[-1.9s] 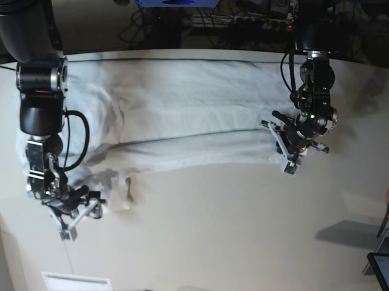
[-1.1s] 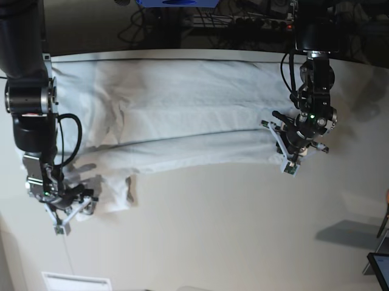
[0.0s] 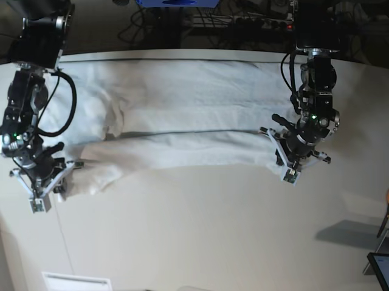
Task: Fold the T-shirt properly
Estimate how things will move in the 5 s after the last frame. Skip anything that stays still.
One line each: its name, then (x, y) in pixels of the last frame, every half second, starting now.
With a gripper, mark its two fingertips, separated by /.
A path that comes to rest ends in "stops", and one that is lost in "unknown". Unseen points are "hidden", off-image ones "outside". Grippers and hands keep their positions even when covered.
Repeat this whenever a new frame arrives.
white T-shirt: (157, 118) (159, 112) (160, 108) (161, 104) (161, 101) (162, 99) stops
robot's left gripper: (280, 156)/(278, 155) (284, 140)/(282, 139) (285, 131)/(283, 130) (288, 128)/(286, 127) (295, 116)/(293, 115) (292, 106)/(291, 104) (288, 96)/(287, 94) (292, 101)/(284, 88) (269, 99)/(260, 86) (258, 111)/(250, 104) (294, 91)/(294, 91)
robot's right gripper: (68, 192)/(66, 192) (64, 159)/(62, 159) (57, 131)/(55, 130) (59, 116)/(57, 116) (62, 109)/(61, 109) (69, 101)/(68, 102) (69, 100)/(53, 101) (58, 112)/(38, 112) (52, 120)/(32, 119) (52, 121)/(32, 120) (65, 118)/(45, 121)

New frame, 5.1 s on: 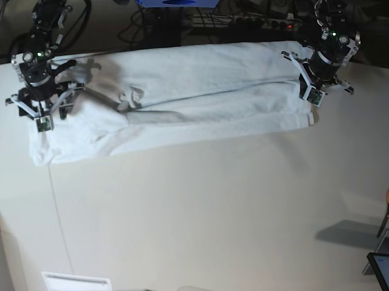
white T-shirt: (163, 98) (163, 98) (163, 105) (163, 121) (159, 132) stops
robot's left gripper: (301, 92)/(301, 92) (294, 79)/(293, 79) (293, 81)/(293, 81) (286, 119)/(286, 119) (282, 139)/(282, 139) (349, 139)/(334, 139) (341, 135)/(329, 134) (345, 129)/(322, 131) (320, 137)/(298, 138) (295, 145)/(275, 145) (284, 141)/(281, 141)
robot's right gripper: (65, 118)/(45, 121) (62, 117)/(58, 118) (69, 112)/(68, 112) (63, 130)/(63, 130) stops

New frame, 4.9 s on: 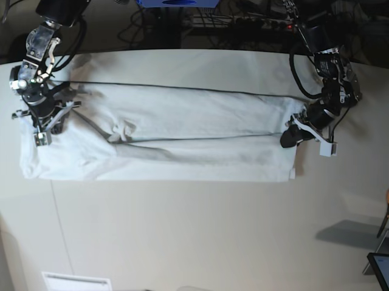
white T-shirt: (158, 134) (156, 134) (150, 134) (136, 134) (126, 134) (122, 134) (118, 134) stops
robot's left gripper: (284, 141)/(281, 141) (283, 143)/(280, 143) (249, 152)/(246, 150) (203, 158)/(200, 156) (180, 147)/(177, 145) (169, 148)/(166, 147) (154, 139)/(151, 137) (153, 141)/(150, 139) (148, 143)/(140, 137) (125, 144)/(116, 132) (177, 152)/(177, 152)

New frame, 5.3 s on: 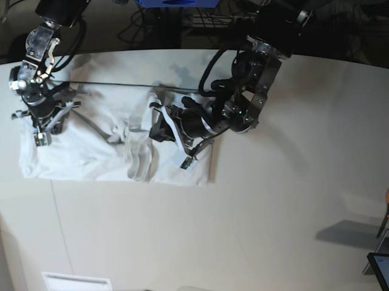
white T-shirt: (116, 134) (116, 134) (116, 134) (116, 134) (114, 133) (113, 133) (116, 133) (123, 132) (132, 131) (141, 129) (146, 129)
robot's left gripper: (152, 129)/(152, 129) (125, 123)/(125, 123) (143, 157)/(143, 157) (139, 155)/(139, 155) (128, 151)/(128, 151) (139, 151)/(139, 151) (164, 134)/(164, 134) (188, 132)/(188, 132) (200, 127)/(200, 127) (246, 141)/(246, 141) (286, 120)/(286, 120)
robot's right gripper: (60, 130)/(60, 130) (60, 130)/(60, 130) (60, 130)/(60, 130) (60, 130)/(60, 130) (60, 130)/(59, 130) (60, 130)/(59, 130) (60, 130)/(59, 130) (67, 130)/(58, 133) (34, 139)/(24, 139) (41, 128)/(19, 127) (44, 121)/(22, 120)

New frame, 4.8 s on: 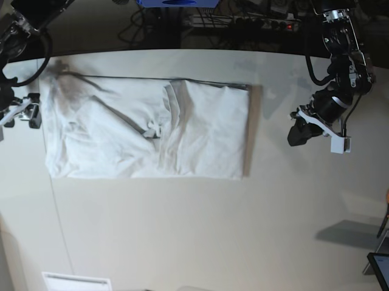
white T-shirt: (146, 129) (146, 129) (146, 129) (146, 129) (146, 129) (143, 132) (140, 136) (140, 137) (144, 137) (148, 137) (150, 138)
robot's left gripper: (286, 139)/(286, 139) (283, 112)/(283, 112) (268, 118)/(267, 118) (249, 119)/(249, 119) (240, 118)/(240, 118) (237, 122)/(237, 121) (212, 128)/(212, 128) (201, 129)/(201, 129) (196, 129)/(196, 129) (190, 133)/(190, 133) (182, 126)/(182, 126)
robot's right gripper: (41, 127)/(18, 125) (54, 122)/(33, 121) (64, 124)/(50, 119) (80, 126)/(65, 123) (75, 119)/(74, 118) (56, 132)/(54, 132) (66, 146)/(64, 146) (109, 146)/(108, 146) (141, 136)/(139, 136) (163, 128)/(161, 128) (179, 130)/(177, 130)

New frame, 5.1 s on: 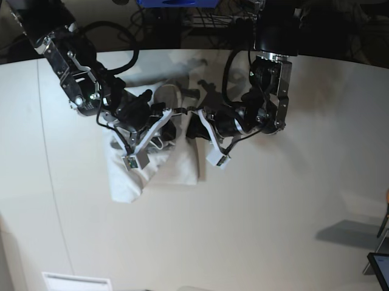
robot's left gripper: (183, 126)/(183, 126) (186, 132)/(186, 132) (228, 142)/(228, 142) (245, 141)/(245, 141) (250, 141)/(250, 141) (249, 139)/(249, 139) (253, 141)/(253, 141) (258, 143)/(258, 143) (265, 142)/(265, 142) (301, 122)/(301, 122) (299, 121)/(299, 121)
robot's right gripper: (176, 131)/(175, 131) (183, 131)/(168, 133) (200, 132)/(184, 134) (180, 181)/(180, 181) (91, 167)/(91, 167) (141, 157)/(140, 157) (155, 173)/(155, 173) (182, 144)/(182, 144) (177, 134)/(177, 134) (206, 95)/(182, 101) (199, 108)/(176, 113)

